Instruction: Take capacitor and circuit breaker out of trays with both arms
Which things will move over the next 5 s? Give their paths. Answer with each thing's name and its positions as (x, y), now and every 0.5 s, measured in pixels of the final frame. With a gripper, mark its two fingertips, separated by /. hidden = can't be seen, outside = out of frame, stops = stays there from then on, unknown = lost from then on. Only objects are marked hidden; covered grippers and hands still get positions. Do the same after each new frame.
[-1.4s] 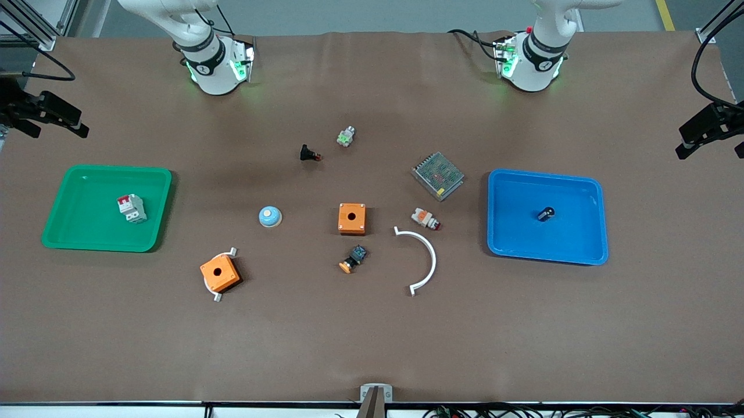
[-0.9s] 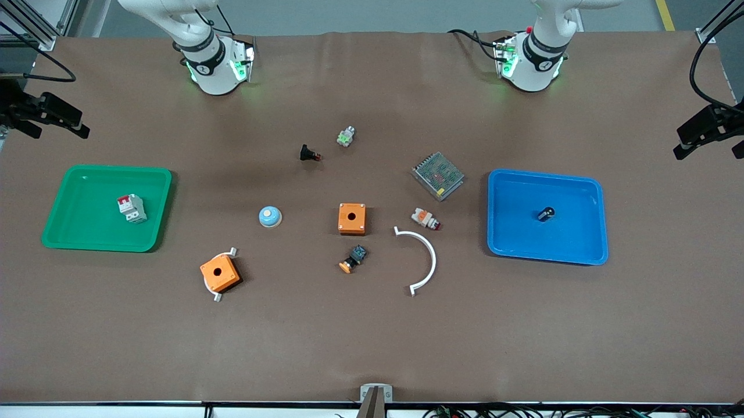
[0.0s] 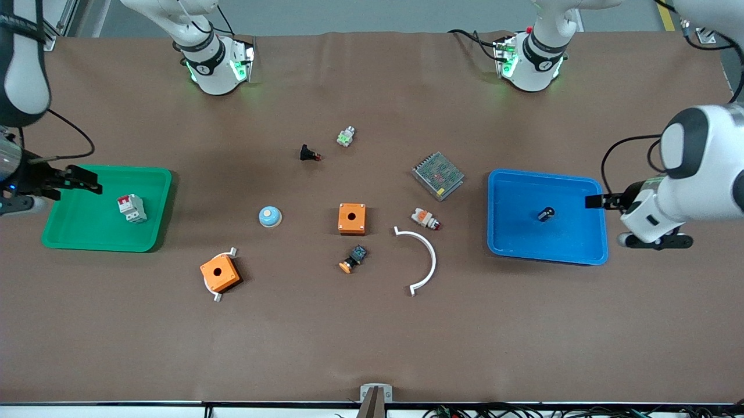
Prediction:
white and red circuit breaker: (131, 208) (131, 208) (131, 208) (132, 210) (134, 211) (137, 210) (188, 209) (239, 208) (277, 224) (301, 232) (302, 230)
small black capacitor: (545, 214) (545, 214) (545, 214) (545, 214) (545, 214) (529, 237) (471, 250) (414, 262) (402, 263) stops
robot's left gripper: (588, 204)/(625, 204) (544, 225)/(577, 226) (534, 222)/(563, 222) (535, 213)/(559, 213) (542, 215)/(553, 215) (525, 239)/(537, 237) (464, 247)/(474, 241) (409, 263)/(417, 255) (395, 265)/(402, 257) (393, 270)/(405, 258) (420, 293)/(445, 273)
robot's right gripper: (62, 197)/(100, 191) (99, 211)/(132, 200) (101, 214)/(132, 202) (111, 213)/(139, 202) (125, 213)/(137, 207) (125, 211)/(138, 205) (154, 206)/(169, 202) (235, 203)/(249, 203) (283, 222)/(296, 223) (296, 230)/(308, 232) (283, 226)/(313, 231)

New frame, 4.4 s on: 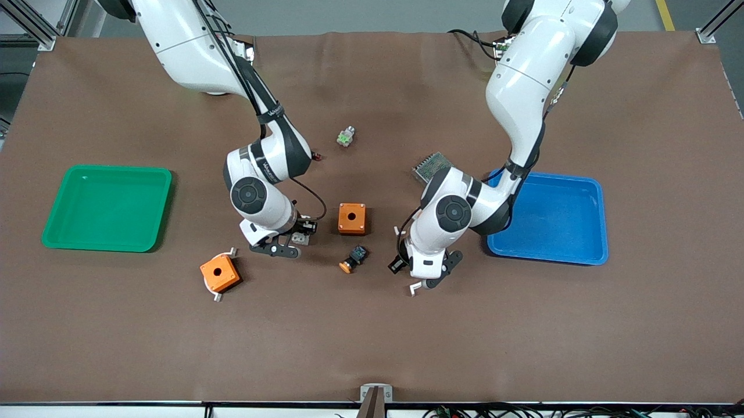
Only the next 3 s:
robot's left gripper: (393, 267)/(403, 258) (413, 291)/(435, 273) (477, 276)/(511, 262) (569, 245)/(611, 238) (608, 202)/(652, 199) (611, 178)/(657, 178) (630, 183)/(682, 186)
robot's right gripper: (295, 230)/(308, 232) (287, 228)/(314, 232) (234, 202)/(271, 207) (158, 163)/(201, 169) (87, 159)/(134, 158) (70, 161)/(117, 158) (45, 162)/(93, 160)

